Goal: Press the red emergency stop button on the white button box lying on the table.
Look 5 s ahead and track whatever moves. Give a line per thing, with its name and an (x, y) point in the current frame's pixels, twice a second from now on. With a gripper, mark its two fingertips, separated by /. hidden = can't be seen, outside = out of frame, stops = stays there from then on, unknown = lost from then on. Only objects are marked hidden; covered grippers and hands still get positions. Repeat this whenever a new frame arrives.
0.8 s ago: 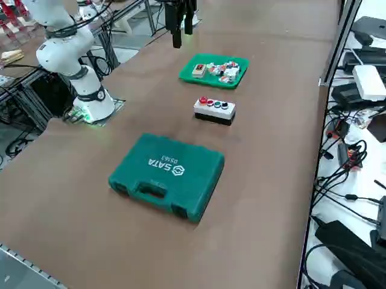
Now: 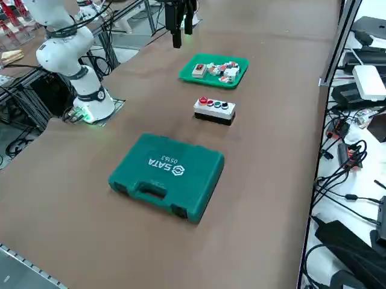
gripper: (177, 47)/(189, 35) (177, 47)/(189, 35) (179, 53)/(190, 40) (185, 52)/(187, 50) (184, 53)/(184, 53) (202, 67)/(202, 67) (204, 87)/(204, 86) (202, 94)/(202, 94) (203, 97)/(203, 96) (204, 100)/(204, 100) (204, 100)/(204, 100)

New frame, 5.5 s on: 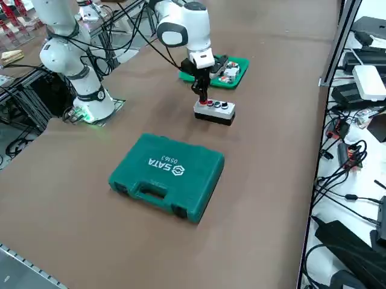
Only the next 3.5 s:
gripper: (204, 100)/(204, 100) (201, 97)/(202, 97) (205, 70)/(205, 70) (198, 56)/(209, 48) (182, 46)/(196, 34) (185, 39)/(198, 26) (173, 40)/(185, 27) (172, 40)/(184, 27)

